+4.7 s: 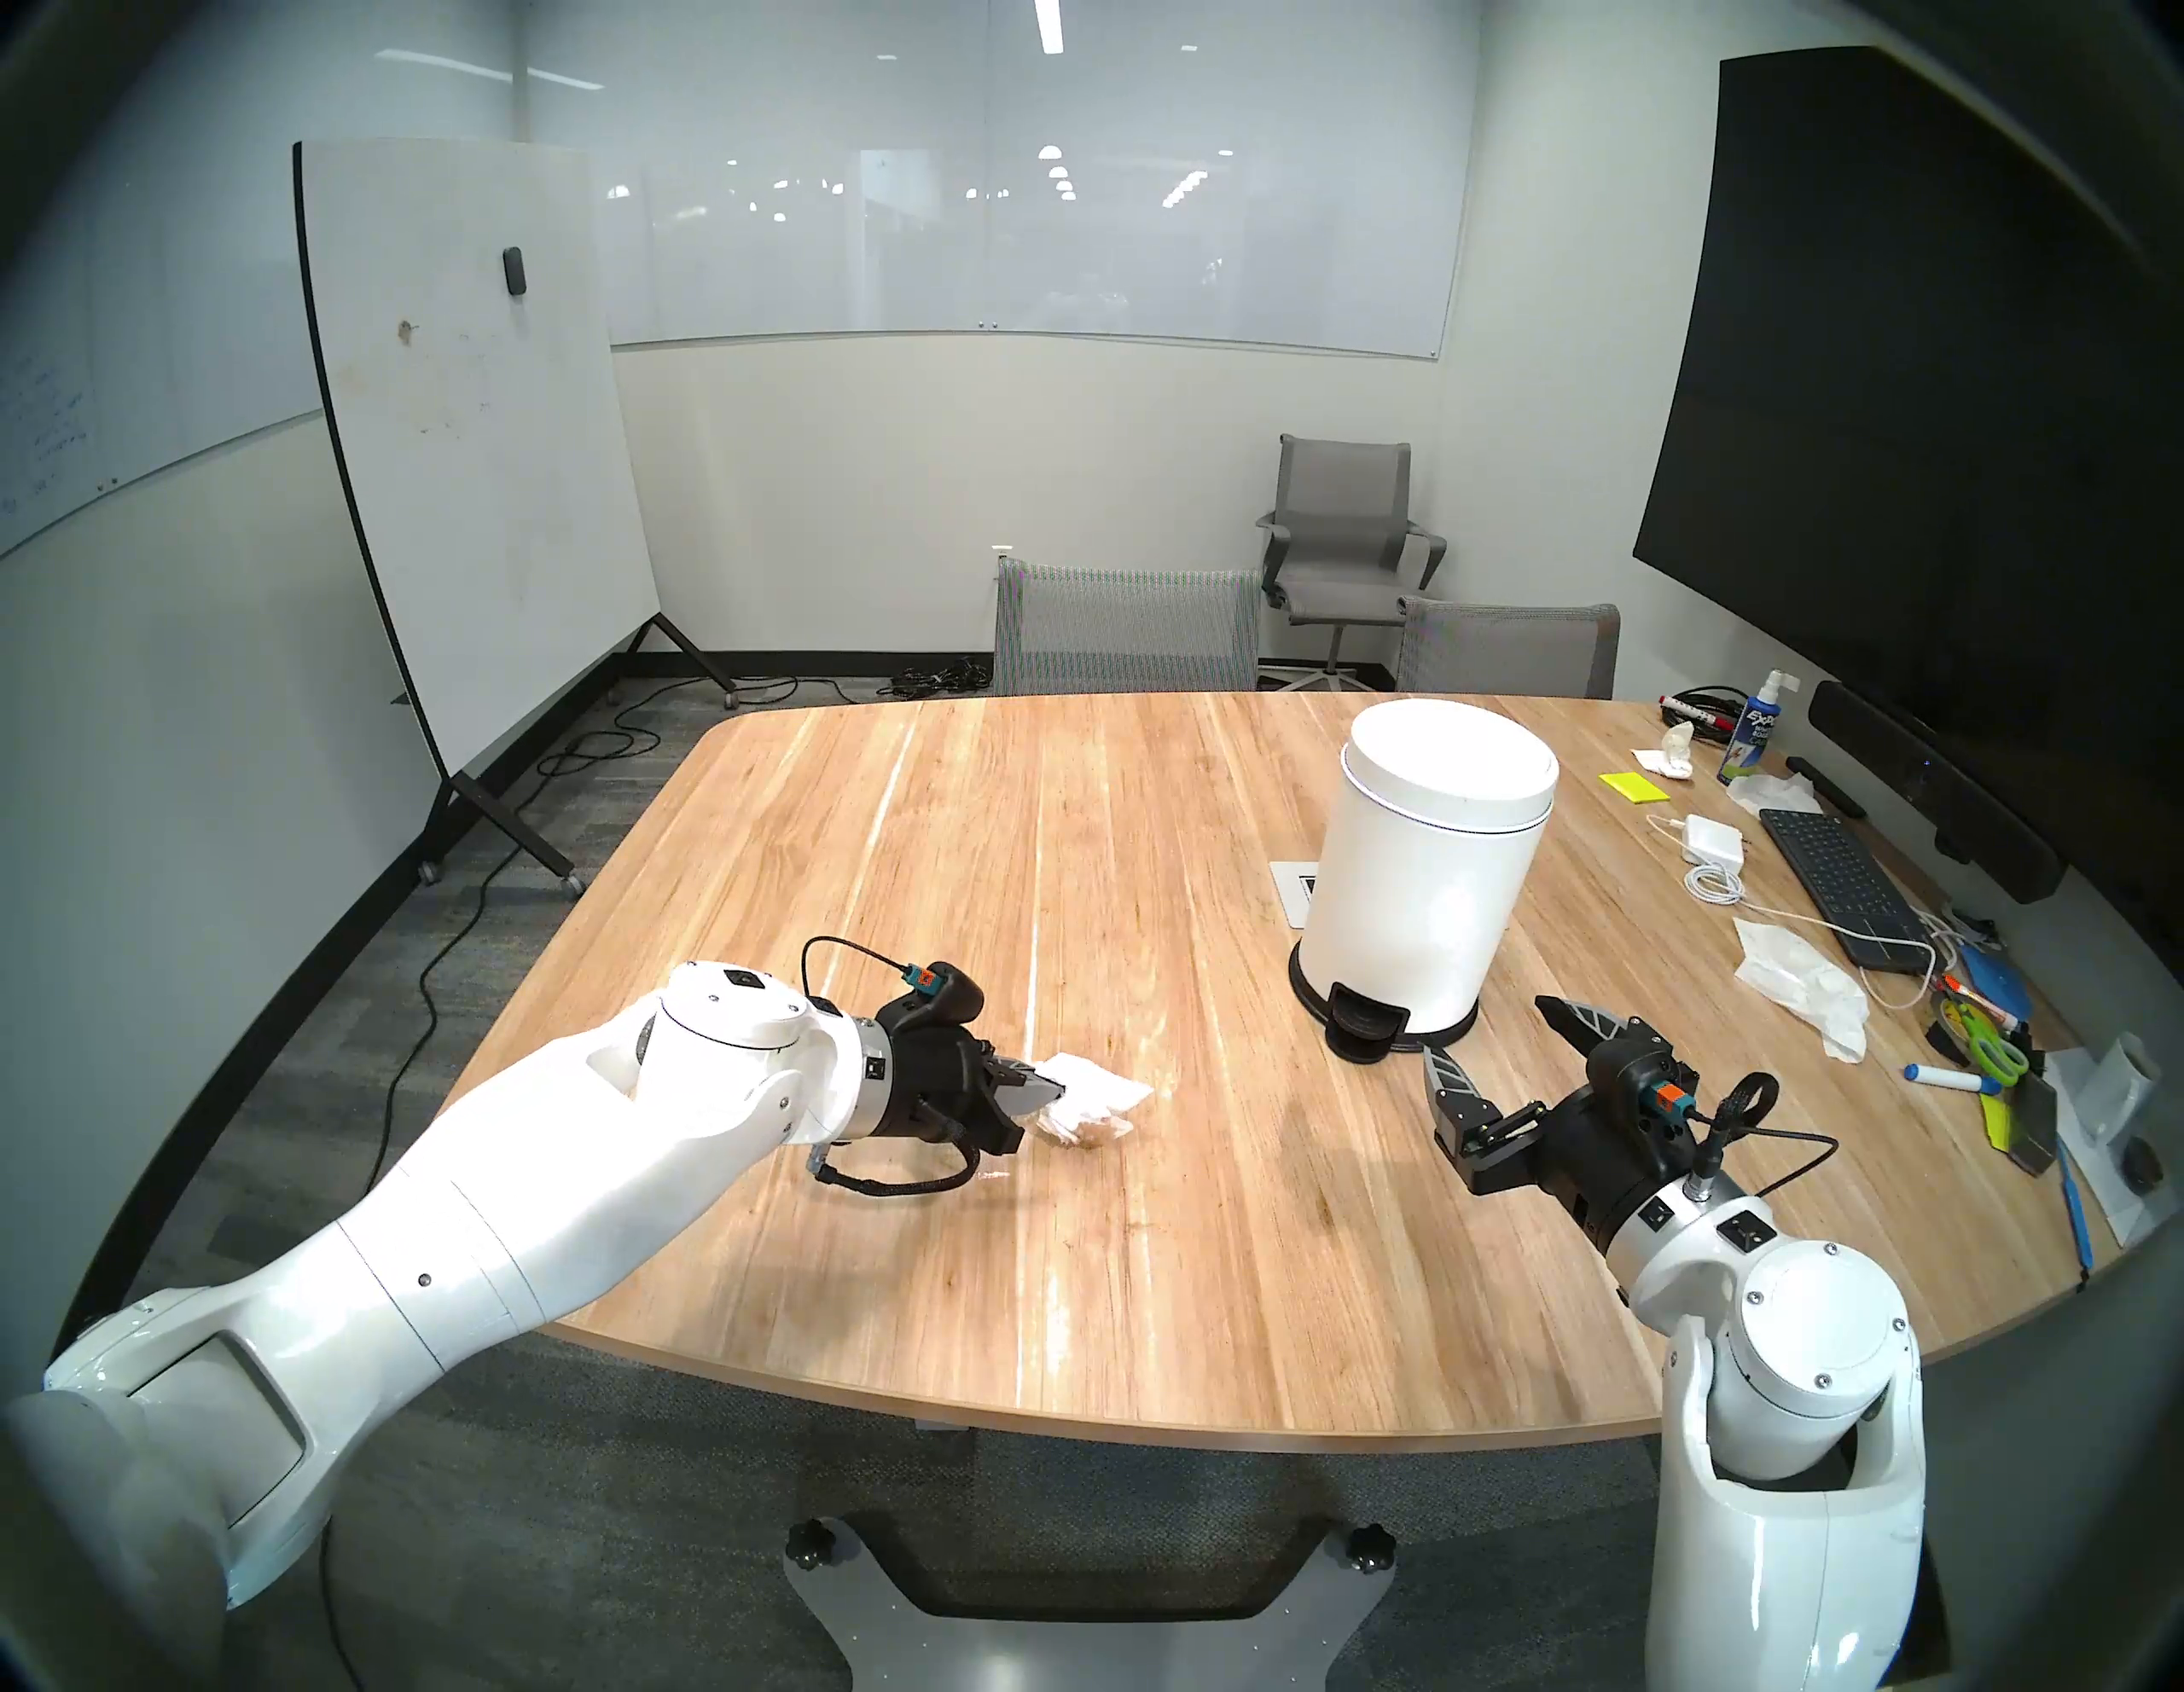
white tissue: [1082, 1098] [1041, 1051] [1010, 1020] [977, 1002] [941, 1010] stops
robot's left gripper: [1059, 1083]/[1061, 1084] [1017, 1031]/[1020, 1032] [987, 998]/[989, 1000] [951, 977]/[953, 979] [912, 988]/[914, 990] stops
robot's right gripper: [1532, 1002]/[1427, 1039] [1532, 1003]/[1427, 1040] [1532, 1002]/[1427, 1039] [1532, 1002]/[1427, 1039] [1532, 1002]/[1427, 1039] [1532, 1002]/[1427, 1039] [1532, 1002]/[1427, 1039] [1532, 1002]/[1427, 1039] [1532, 1002]/[1427, 1039] [1532, 1002]/[1427, 1039] [1486, 1018]/[1382, 1053]

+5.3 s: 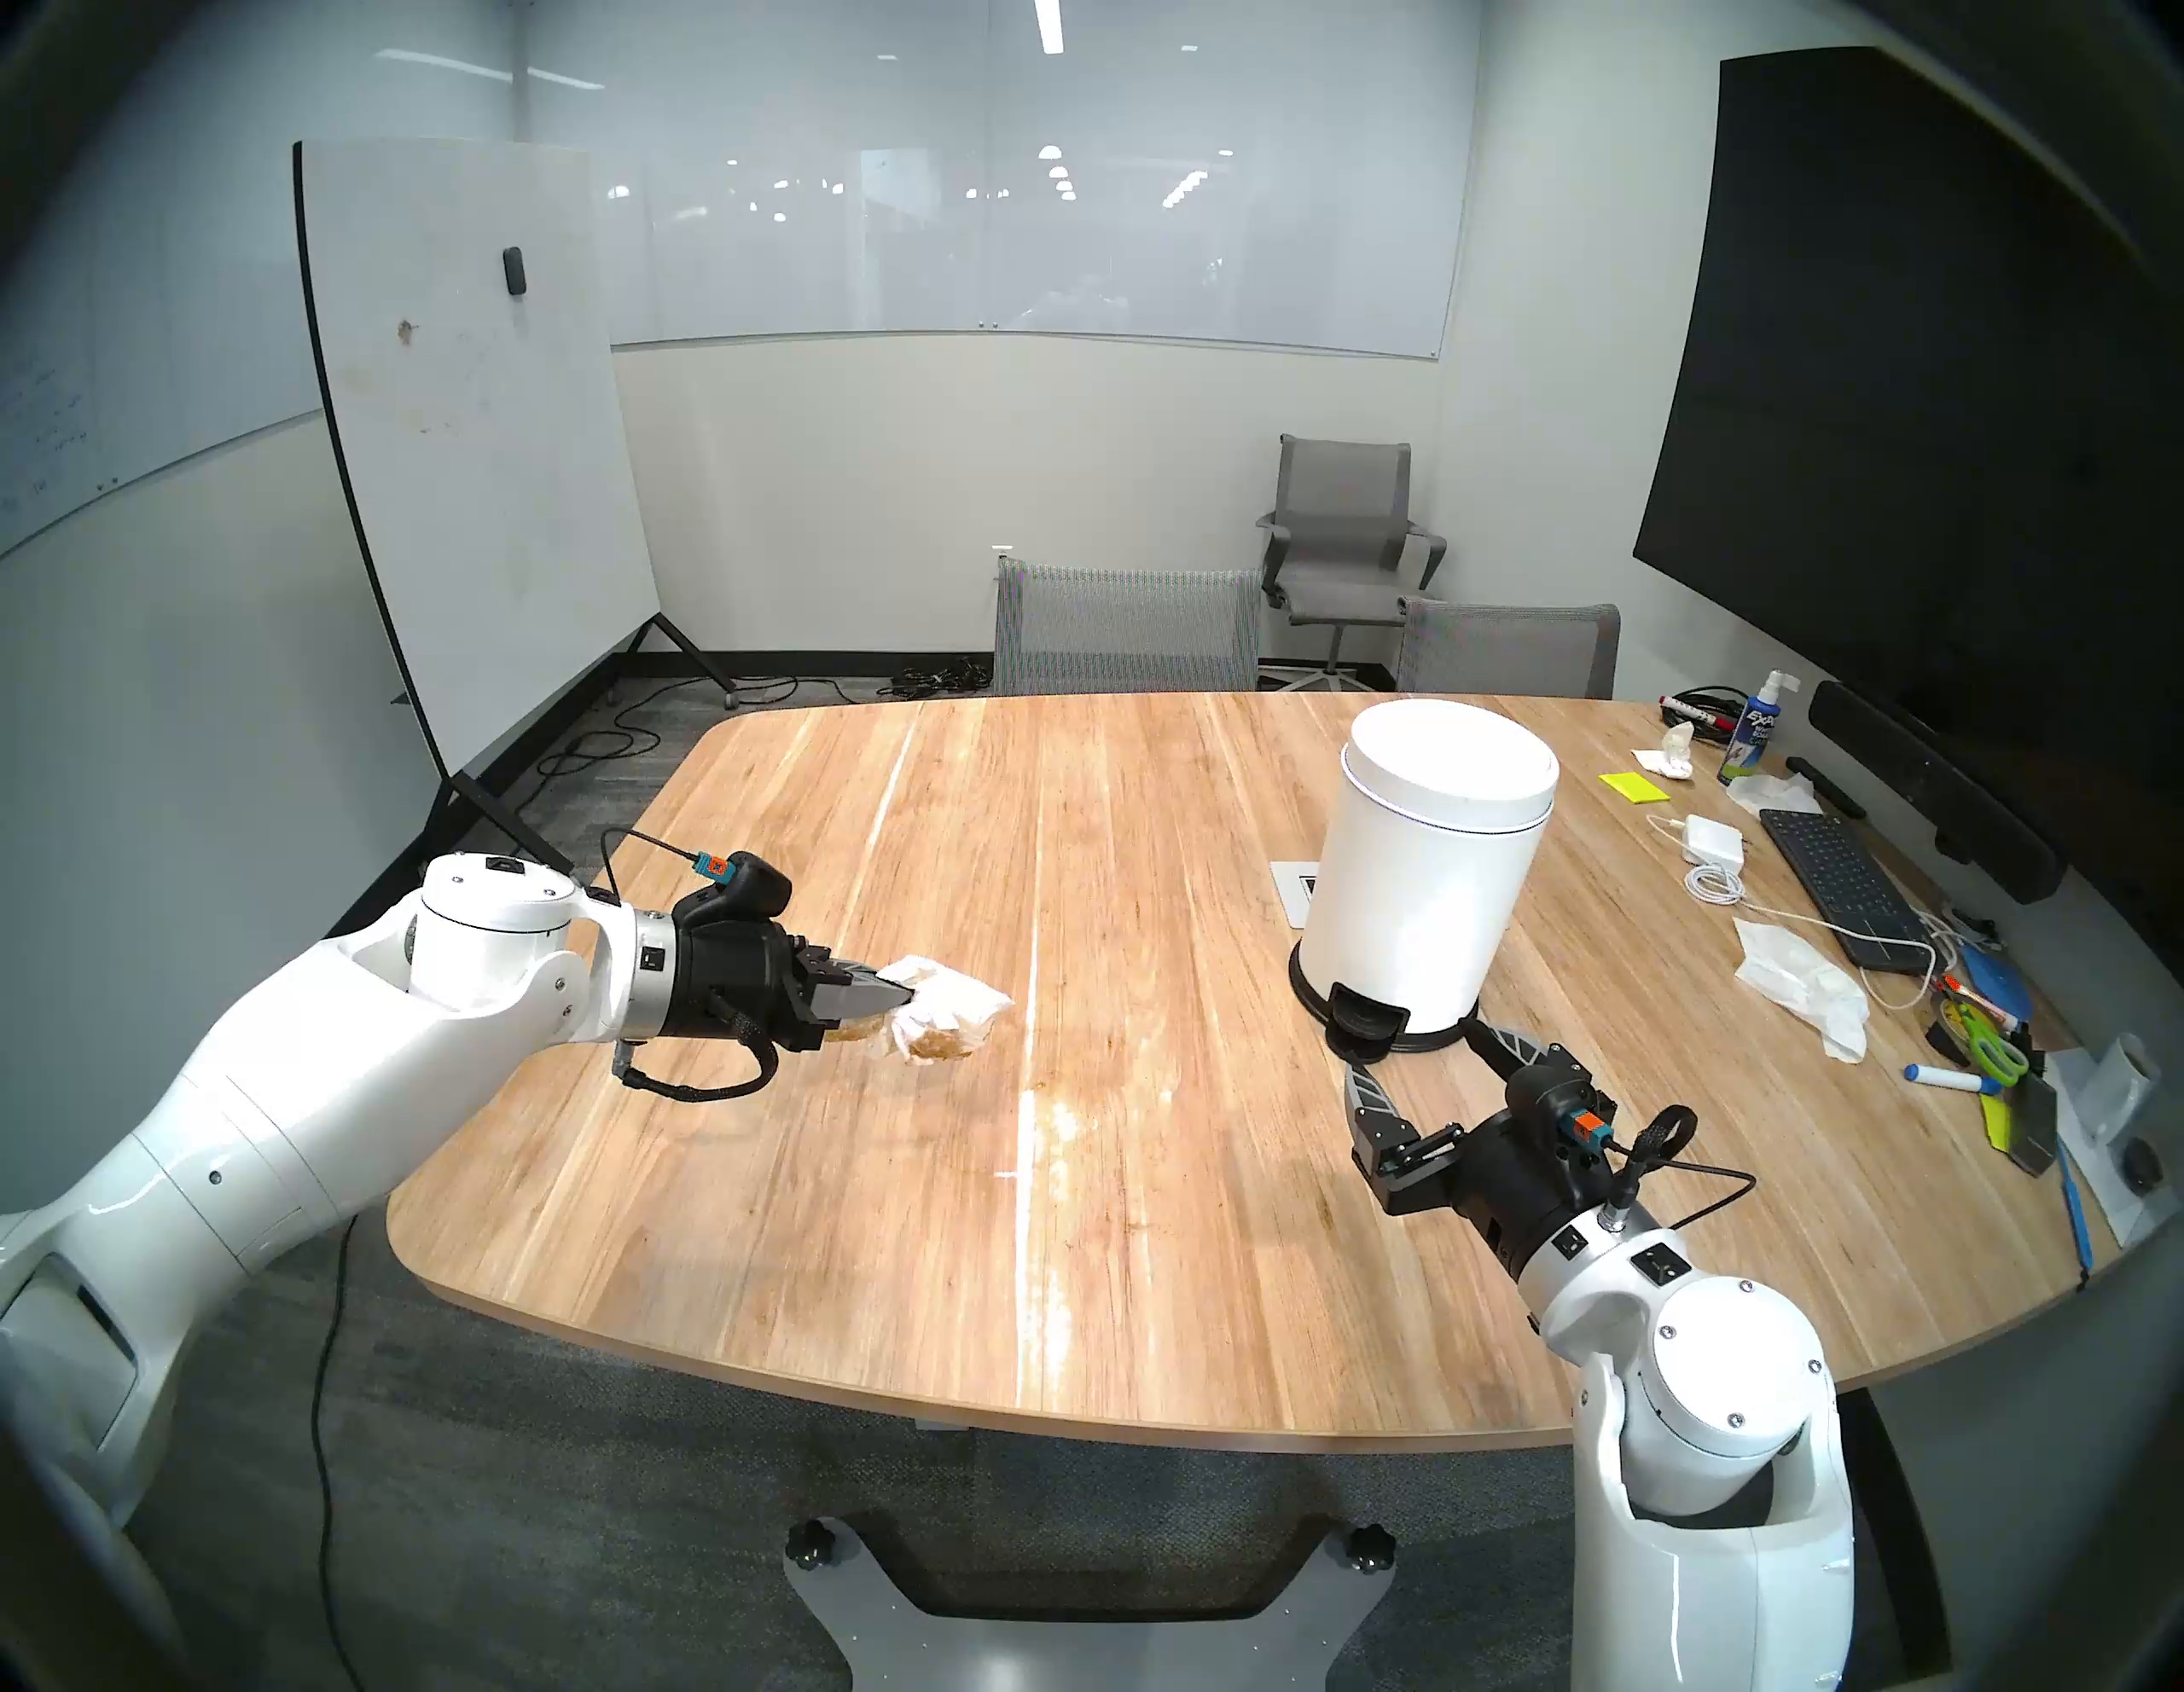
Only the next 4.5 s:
robot's right gripper: [1454, 1024]/[1349, 1057] [1421, 1034]/[1355, 1052] [1392, 1017]/[1366, 1023] [1379, 1002]/[1373, 1003] [1346, 1011]/[1342, 1011] [1345, 992]/[1342, 992] [1367, 985]/[1364, 985] [1347, 972]/[1344, 972] [1347, 992]/[1344, 992] [1354, 1014]/[1350, 1014]

